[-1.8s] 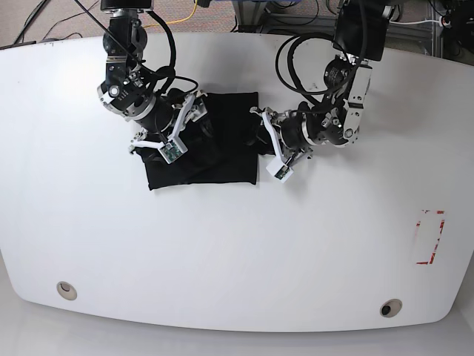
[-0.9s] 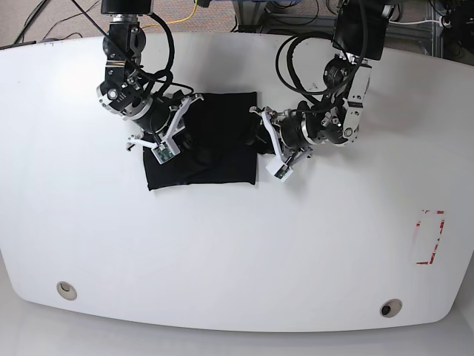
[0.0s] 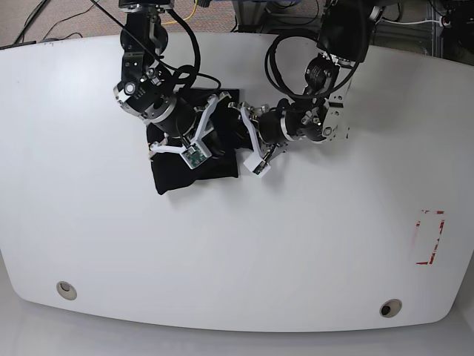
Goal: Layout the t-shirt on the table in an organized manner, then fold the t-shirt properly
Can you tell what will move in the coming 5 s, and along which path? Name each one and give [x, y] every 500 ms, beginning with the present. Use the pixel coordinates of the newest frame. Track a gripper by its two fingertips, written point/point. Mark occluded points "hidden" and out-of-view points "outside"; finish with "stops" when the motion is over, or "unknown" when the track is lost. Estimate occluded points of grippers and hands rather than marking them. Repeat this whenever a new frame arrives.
black t-shirt: [193, 136] [194, 136] [189, 135] [184, 135] [179, 134] [174, 134] [174, 134] [174, 134] [174, 134] [174, 134] [164, 136]
robot's left gripper: [230, 144]/[219, 136] [228, 142]/[217, 135] [228, 142]/[217, 134] [228, 142]/[218, 134] [235, 146]/[223, 137] [267, 169]/[255, 162] [274, 170]/[262, 162] [275, 169]/[263, 161] [274, 168]/[262, 161] [277, 168]/[265, 160] [278, 161]/[266, 154]
robot's right gripper: [220, 155]/[218, 157] [231, 158]/[228, 160] [237, 152]/[218, 164] [242, 157]/[210, 179] [202, 163]/[169, 180] [196, 154]/[163, 172] [201, 156]/[168, 173] [182, 162]/[147, 172] [196, 151]/[162, 162] [204, 144]/[171, 156] [185, 151]/[151, 160]

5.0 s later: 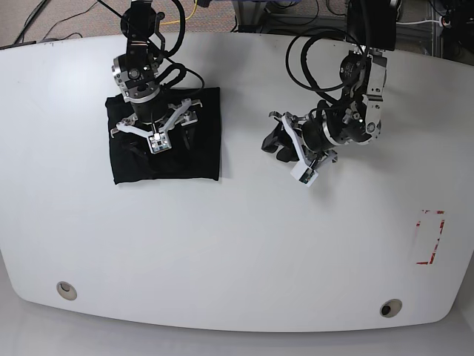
black t-shirt: [164, 136] [164, 136] [164, 136] [177, 138] [183, 139] [186, 140] [190, 142] [194, 142] stops
robot's left gripper: [278, 161]/[266, 154] [271, 156]/[259, 148] [247, 150]/[236, 141] [212, 147]/[201, 137] [201, 141]/[190, 131] [213, 143]/[203, 135] [214, 143]/[203, 135] [218, 140]/[213, 135] [225, 141]/[220, 136] [245, 165]/[239, 160] [269, 172]/[262, 168]
robot's right gripper: [185, 151]/[151, 160] [169, 161]/[167, 161] [168, 166]/[167, 166] [186, 170]/[185, 171] [190, 172]/[190, 172] [198, 169]/[198, 169] [229, 161]/[228, 162] [234, 162]/[233, 162] [242, 157]/[221, 169] [250, 155]/[229, 169] [226, 166]/[205, 178]

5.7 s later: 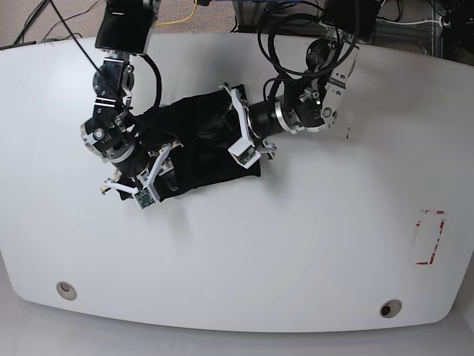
black t-shirt: [197, 142] [199, 141] [205, 142] [214, 150] [218, 154] [218, 154] [218, 147] [224, 142] stops
robot's left gripper: [209, 148]/[203, 141] [201, 113]/[196, 106] [225, 131]/[221, 125] [241, 163]/[237, 157] [234, 189]/[230, 182] [244, 163]/[240, 156] [243, 136]/[239, 129] [262, 157]/[257, 151] [266, 175]/[261, 168] [285, 175]/[279, 168] [332, 175]/[325, 171]
robot's right gripper: [172, 194]/[153, 204] [160, 188]/[144, 196] [164, 169]/[159, 171] [177, 133]/[172, 135] [192, 135]/[170, 146] [180, 162]/[157, 174] [184, 146]/[173, 152] [208, 122]/[196, 128] [208, 130]/[195, 137] [215, 154]/[175, 177] [239, 141]/[203, 166]

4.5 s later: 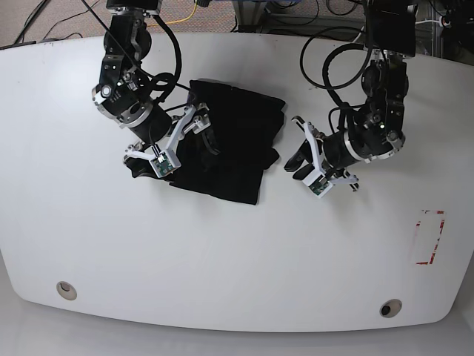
black t-shirt: [227, 142] [226, 142] [225, 146] [218, 159] [215, 165] [214, 166] [214, 167] [214, 168] [214, 178] [212, 180] [210, 174]
robot's left gripper: [285, 175]/[279, 168] [332, 175]/[325, 171] [339, 170]/[332, 165] [338, 170]/[331, 165] [318, 197]/[311, 193] [255, 223]/[248, 219] [226, 218]/[220, 215] [237, 209]/[232, 207] [241, 203]/[235, 201] [235, 196]/[229, 194] [229, 191]/[224, 188]
robot's right gripper: [215, 154]/[175, 177] [239, 141]/[203, 166] [232, 145]/[222, 152] [222, 160]/[220, 162] [218, 167]/[216, 169] [219, 153]/[216, 155] [219, 146]/[216, 148] [218, 164]/[215, 167] [216, 199]/[213, 202] [215, 218]/[212, 221] [221, 208]/[218, 210]

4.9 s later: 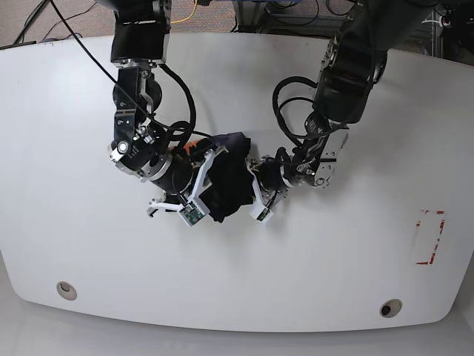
black t-shirt: [210, 175] [213, 172] [215, 171] [215, 172] [216, 172] [218, 171] [218, 171] [218, 171] [232, 168] [250, 162] [249, 162]
robot's left gripper: [230, 192]/[224, 189] [235, 191]/[230, 187] [240, 189]/[234, 186] [240, 190]/[235, 186] [250, 189]/[244, 185] [274, 217]/[268, 212] [294, 218]/[287, 213] [308, 208]/[301, 203] [308, 202]/[301, 197] [307, 203]/[301, 197] [312, 203]/[305, 198]
robot's right gripper: [220, 211]/[217, 213] [228, 201]/[225, 203] [224, 197]/[222, 198] [230, 196]/[210, 207] [233, 194]/[208, 208] [234, 193]/[209, 207] [231, 215]/[202, 235] [228, 184]/[202, 204] [235, 165]/[221, 174] [257, 163]/[244, 174] [262, 173]/[248, 185]

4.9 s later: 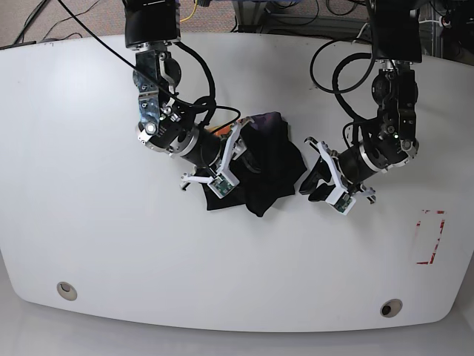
black t-shirt: [250, 162] [248, 162] [234, 166] [223, 170] [223, 170] [218, 171] [217, 171] [217, 170] [217, 170] [219, 171] [228, 174]
robot's left gripper: [308, 202]/[301, 197] [343, 216]/[336, 211] [364, 217]/[356, 213] [363, 213]/[356, 209] [362, 207]/[355, 204] [332, 192]/[326, 187] [288, 194]/[281, 188] [238, 203]/[231, 198] [206, 211]/[199, 207] [189, 194]/[181, 190] [199, 189]/[192, 184]
robot's right gripper: [257, 172]/[243, 185] [278, 164]/[265, 175] [266, 169]/[254, 177] [258, 188]/[244, 200] [252, 205]/[239, 216] [231, 200]/[219, 207] [209, 232]/[194, 241] [168, 215]/[152, 223] [124, 204]/[107, 210] [107, 192]/[89, 197] [107, 186]/[89, 191]

